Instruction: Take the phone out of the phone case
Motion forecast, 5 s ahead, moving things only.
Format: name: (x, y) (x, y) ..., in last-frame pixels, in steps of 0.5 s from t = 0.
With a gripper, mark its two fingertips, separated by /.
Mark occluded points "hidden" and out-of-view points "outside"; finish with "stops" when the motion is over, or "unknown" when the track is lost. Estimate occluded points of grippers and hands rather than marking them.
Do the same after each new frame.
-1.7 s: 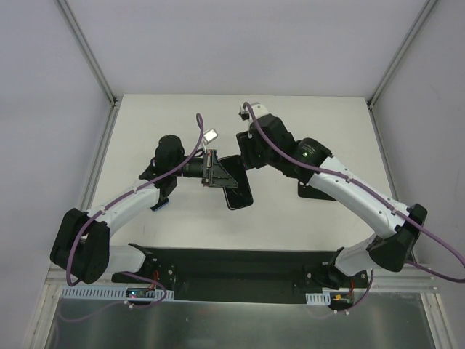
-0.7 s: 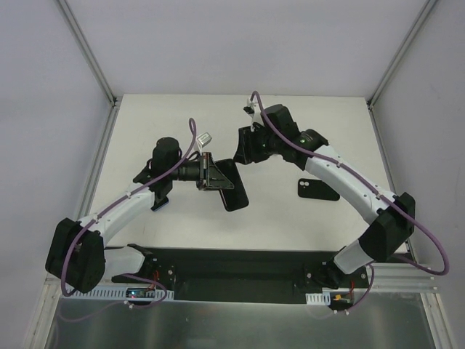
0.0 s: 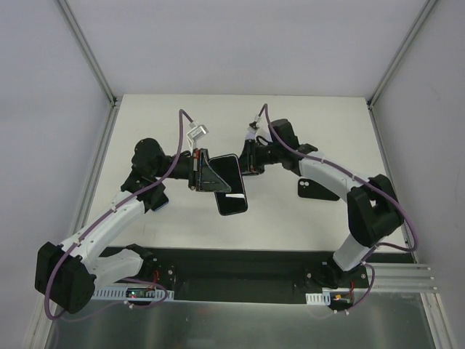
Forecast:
black phone: (228, 185) (227, 191) (227, 194) (227, 196) (227, 196) (227, 196) (226, 196) (226, 196) (224, 200) (221, 206) (218, 209)
black phone case: (228, 185) (227, 191) (227, 194) (227, 196) (227, 196) (227, 196) (226, 196) (226, 196) (224, 200) (221, 206) (218, 209)
robot's left gripper: (232, 186)/(231, 187) (231, 192)/(230, 192) (230, 198)/(229, 199) (230, 198)/(229, 199) (230, 198)/(229, 199) (229, 199)/(229, 200) (229, 199)/(229, 200) (229, 199)/(229, 200) (228, 199)/(228, 200) (225, 208)/(225, 208) (224, 209)/(224, 209)
robot's right gripper: (230, 173)/(231, 174) (249, 146)/(258, 146) (244, 160)/(253, 157) (240, 171)/(249, 166) (240, 170)/(249, 165) (240, 170)/(248, 165) (239, 171)/(248, 166) (238, 170)/(247, 165) (234, 172)/(243, 168) (229, 189)/(234, 183) (221, 198)/(224, 196)

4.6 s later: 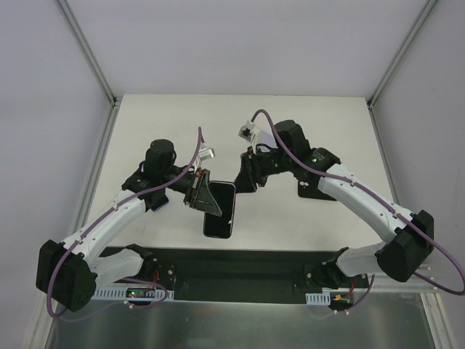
black phone: (219, 209) (218, 209) (218, 204) (222, 194) (230, 186) (232, 183) (228, 187) (229, 190) (223, 188) (217, 186) (217, 186)
black phone case: (219, 209) (218, 209) (218, 204) (222, 194) (230, 186) (233, 183) (229, 187) (232, 191) (233, 193) (241, 195) (271, 182)
robot's left gripper: (224, 209)/(224, 210) (224, 209)/(223, 210) (224, 208)/(223, 208) (229, 188)/(229, 191) (213, 162)/(221, 159) (217, 179)/(231, 174) (217, 185)/(234, 184) (220, 183)/(235, 185) (217, 186)/(225, 187) (214, 187)/(221, 188) (198, 175)/(206, 174)
robot's right gripper: (228, 193)/(232, 187) (218, 202)/(221, 200) (217, 203)/(218, 203) (226, 187)/(227, 187) (240, 188)/(242, 188) (233, 171)/(235, 172) (237, 184)/(238, 185) (238, 187)/(240, 188) (238, 189)/(240, 189) (245, 193)/(247, 194) (267, 191)/(269, 191)

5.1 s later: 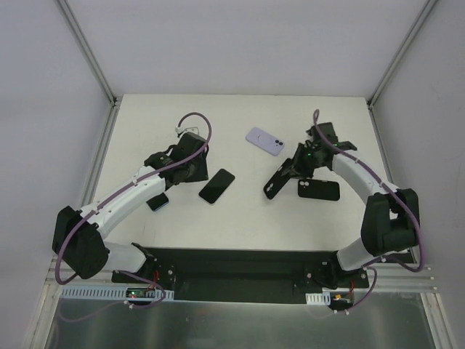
black phone case: (279, 178) (320, 154) stops
phone in lavender case: (264, 141) (264, 141) (264, 141) (264, 141) (264, 141) (264, 141) (263, 144) (262, 151) (261, 160) (256, 171) (252, 181)
robot's left gripper: (196, 175)/(204, 174) (192, 179)/(200, 179) (191, 181)/(199, 180) (193, 183)/(202, 182) (195, 183)/(203, 182) (197, 186)/(205, 185) (198, 189)/(207, 188) (196, 193)/(205, 192) (195, 192)/(211, 189) (230, 180)/(245, 173) (242, 180)/(254, 172)
robot's right gripper: (283, 175)/(284, 176) (328, 149)/(329, 153) (341, 136)/(348, 148) (290, 117)/(312, 123) (277, 136)/(297, 135) (266, 134)/(284, 131) (260, 150)/(278, 145) (257, 157)/(274, 150) (261, 163)/(275, 162) (253, 177)/(265, 181) (248, 188)/(260, 192)

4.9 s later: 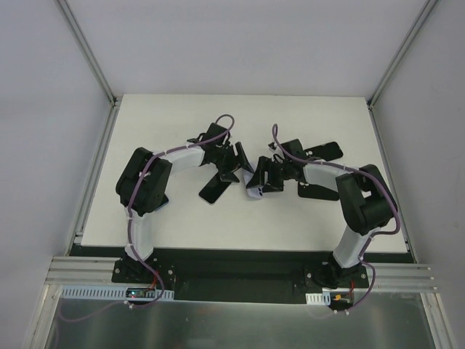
phone in lavender case: (252, 180) (254, 185) (246, 186) (241, 180) (239, 178) hidden (251, 172) (249, 173) (248, 174) (246, 175) (244, 176)
robot's left gripper: (241, 180)/(254, 172) (252, 176)/(252, 176) (245, 178)/(246, 177) (243, 179)/(244, 179) (242, 177)/(243, 176) (232, 174)/(248, 163) (222, 175)/(233, 167) (230, 172)/(232, 167) (232, 167)/(233, 163) (233, 161)/(233, 161) (233, 182)/(233, 182)
robot's right gripper: (248, 187)/(260, 191) (248, 191)/(262, 195) (245, 200)/(266, 191) (235, 202)/(253, 189) (248, 192)/(249, 192) (259, 191)/(261, 191) (259, 186)/(261, 186) (245, 168)/(245, 169) (243, 169)/(243, 169) (239, 171)/(238, 176) (244, 150)/(260, 144)

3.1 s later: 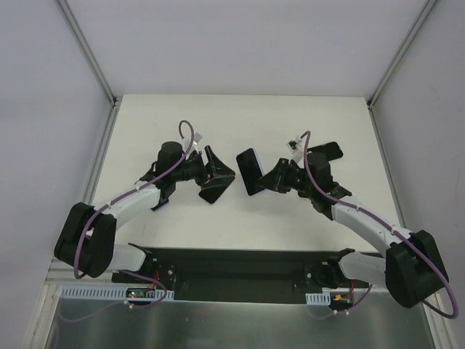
phone in lavender case: (251, 172) (249, 173) (247, 174) (246, 175) (244, 176) (242, 178) (240, 179) (239, 180) (237, 181) (235, 183) (233, 184)
robot's left gripper: (225, 180)/(234, 172) (230, 169)/(232, 165) (233, 164)/(233, 160) (233, 164)/(233, 164) (233, 185)/(233, 185) stops
robot's right gripper: (255, 182)/(256, 182) (244, 170)/(244, 170) (241, 171)/(241, 171) (241, 170)/(242, 177) (243, 154)/(260, 147) (244, 172)/(264, 163) (242, 165)/(263, 157) (240, 166)/(261, 157) (242, 173)/(262, 165) (250, 155)/(273, 147) (239, 164)/(261, 155)

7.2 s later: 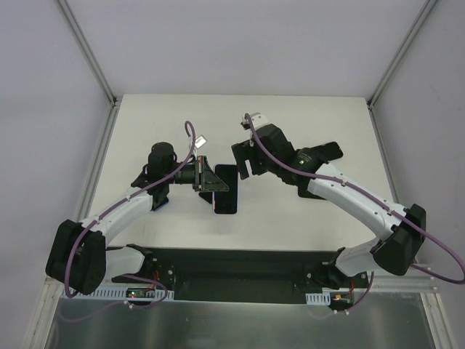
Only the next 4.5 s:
robot's right gripper: (238, 166)/(260, 157) (234, 166)/(255, 157) (229, 165)/(248, 158) (226, 165)/(244, 160) (230, 163)/(248, 160) (241, 187)/(259, 183) (251, 161)/(270, 158) (242, 154)/(262, 145) (242, 159)/(262, 149) (242, 161)/(261, 151)

